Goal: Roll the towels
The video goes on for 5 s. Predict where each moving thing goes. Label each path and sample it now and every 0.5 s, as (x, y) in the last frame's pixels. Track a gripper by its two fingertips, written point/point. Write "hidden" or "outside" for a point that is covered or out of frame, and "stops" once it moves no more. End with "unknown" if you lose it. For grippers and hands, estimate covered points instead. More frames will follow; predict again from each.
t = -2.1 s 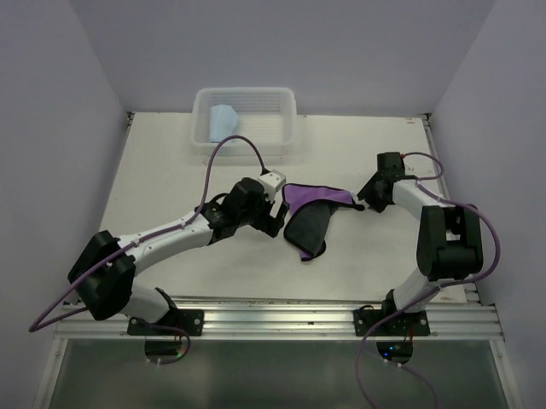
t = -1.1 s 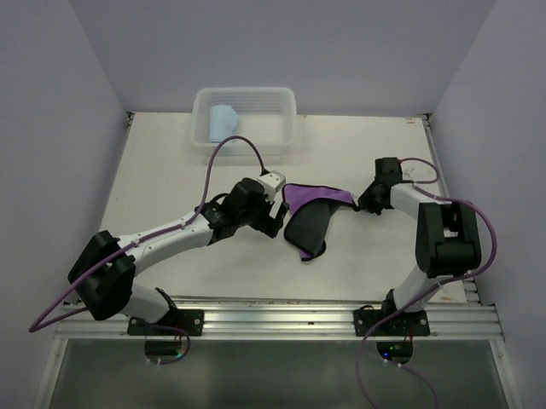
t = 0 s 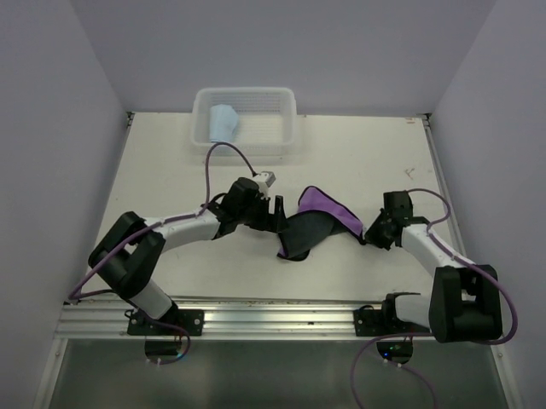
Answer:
purple and black towel: (317, 223) (317, 223) (317, 223) (317, 223) (317, 223) (306, 217) (301, 208) (300, 221) (301, 224) (298, 215) (295, 203)
robot's left gripper: (268, 222)/(288, 226) (274, 231)/(288, 230) (277, 229)/(287, 227) (282, 227)/(286, 226) (282, 225)/(283, 224) (273, 211)/(273, 211) (259, 185)/(259, 185) (246, 196)/(246, 196) (246, 209)/(246, 209) (249, 188)/(249, 188) (246, 178)/(246, 178)
robot's right gripper: (366, 240)/(366, 240) (366, 241)/(366, 241) (366, 242)/(366, 242) (366, 242)/(366, 242) (366, 242)/(366, 242) (370, 232)/(370, 232) (380, 202)/(380, 202) (386, 198)/(386, 198) (379, 201)/(379, 201) (368, 171)/(368, 171) (358, 165)/(358, 165)

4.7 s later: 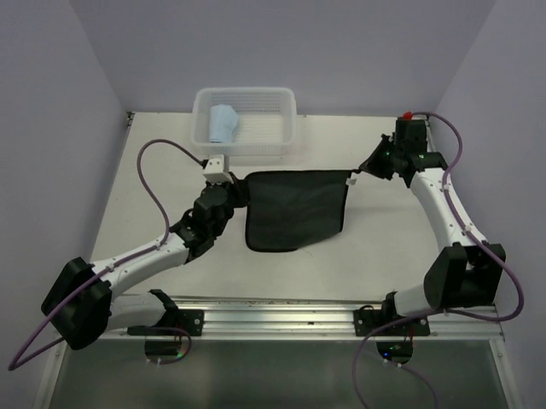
purple and black towel: (296, 208) (295, 198) (295, 206) (295, 231) (295, 233) (293, 237) (294, 240) (294, 242) (293, 245) stops
robot's left gripper: (246, 180)/(246, 180) (244, 174)/(244, 174) (244, 195)/(244, 195) (245, 202)/(245, 202) (246, 198)/(246, 198) (243, 214)/(243, 214) (243, 223)/(243, 223) (248, 227)/(248, 227) (249, 227)/(249, 227) (247, 224)/(247, 224) (241, 219)/(247, 220)
robot's right gripper: (362, 167)/(362, 167) (357, 161)/(357, 161) (373, 188)/(373, 188) (366, 190)/(366, 190) (349, 183)/(349, 183) (351, 205)/(351, 205) (354, 214)/(354, 214) (356, 225)/(356, 225) (356, 237)/(356, 237) (354, 245)/(354, 245) (350, 254)/(350, 254)

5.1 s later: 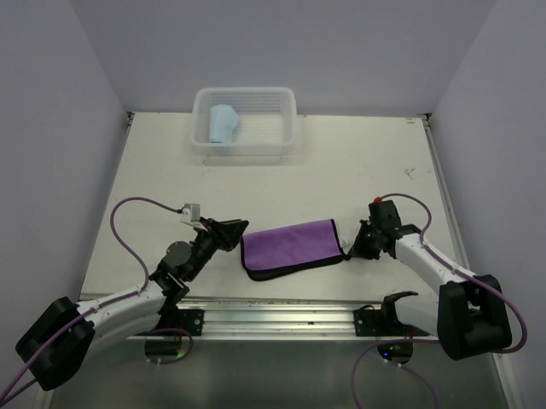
robot's left gripper: (241, 220)/(247, 221) (243, 226)/(248, 226) (243, 242)/(245, 242) (242, 247)/(243, 247) (240, 247)/(241, 247) (240, 244)/(241, 244) stops
robot's right gripper: (350, 253)/(350, 253) (352, 252)/(352, 252) (352, 251)/(354, 252) (354, 249)/(362, 252) (346, 243)/(357, 248) (338, 242)/(348, 246) (336, 249)/(343, 251) (338, 250)/(339, 250) (341, 247)/(341, 247) (341, 247)/(341, 247) (332, 239)/(332, 239)

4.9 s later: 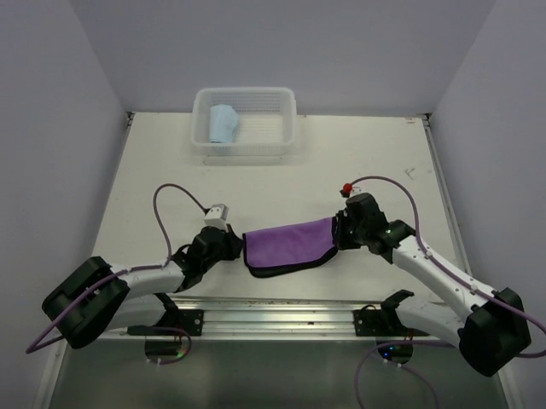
purple and black towel: (289, 246) (284, 248) (277, 250) (272, 251) stops
robot's left gripper: (243, 242)/(244, 242) (243, 242)/(244, 242) (244, 243)/(245, 243) (244, 243)/(245, 243) (245, 242)/(245, 242) (245, 242)/(246, 242) (244, 240)/(245, 240) (237, 238)/(238, 238) (239, 222)/(240, 222) (252, 219)/(253, 219) (264, 224)/(265, 224)
robot's right gripper: (334, 241)/(334, 241) (318, 240)/(318, 240) (288, 241)/(288, 241) (263, 247)/(263, 247) (253, 253)/(253, 253) (249, 257)/(254, 255) (247, 254)/(254, 251) (269, 245)/(271, 244) (285, 232)/(286, 231) (280, 240)/(281, 240) (280, 240)/(281, 240)

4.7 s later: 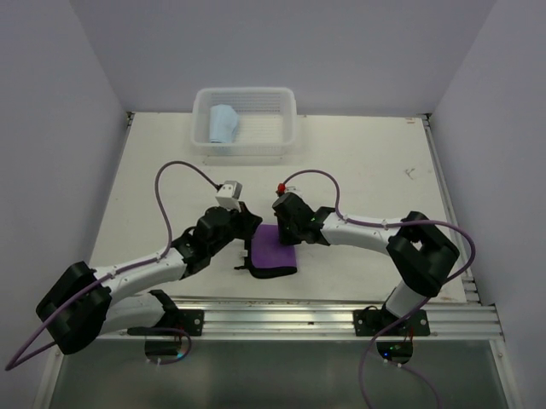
robot's left gripper: (260, 218)/(261, 218) (263, 230)/(264, 230) (258, 234)/(259, 234) (257, 237)/(258, 237) (257, 238)/(258, 238) (256, 238)/(257, 238) (255, 235)/(256, 235) (260, 229)/(261, 229) (270, 228)/(271, 228) (277, 228)/(278, 229) (276, 234)/(277, 235)
robot's right gripper: (280, 240)/(281, 240) (279, 240)/(281, 240) (279, 241)/(283, 240) (279, 240)/(283, 239) (287, 263)/(291, 262) (284, 255)/(291, 254) (287, 258)/(298, 257) (287, 266)/(300, 267) (285, 268)/(297, 270) (284, 268)/(292, 270) (288, 270)/(290, 270)

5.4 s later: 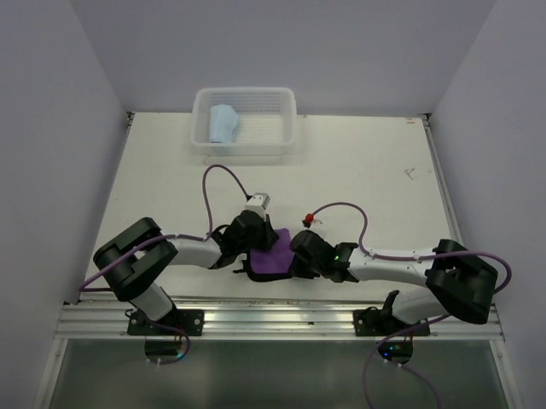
robot's left gripper: (277, 236)/(277, 236) (277, 236)/(278, 236) (275, 228)/(279, 228) (280, 222)/(290, 222) (284, 225)/(295, 226) (282, 229)/(295, 230) (281, 230)/(295, 232) (276, 230)/(295, 231) (283, 225)/(302, 225) (280, 232)/(297, 232) (282, 228)/(297, 229)
robot's right gripper: (290, 271)/(291, 271) (293, 270)/(294, 270) (302, 268)/(304, 267) (305, 265)/(306, 265) (306, 263)/(307, 263) (305, 263)/(306, 262) (304, 261)/(305, 261) stops

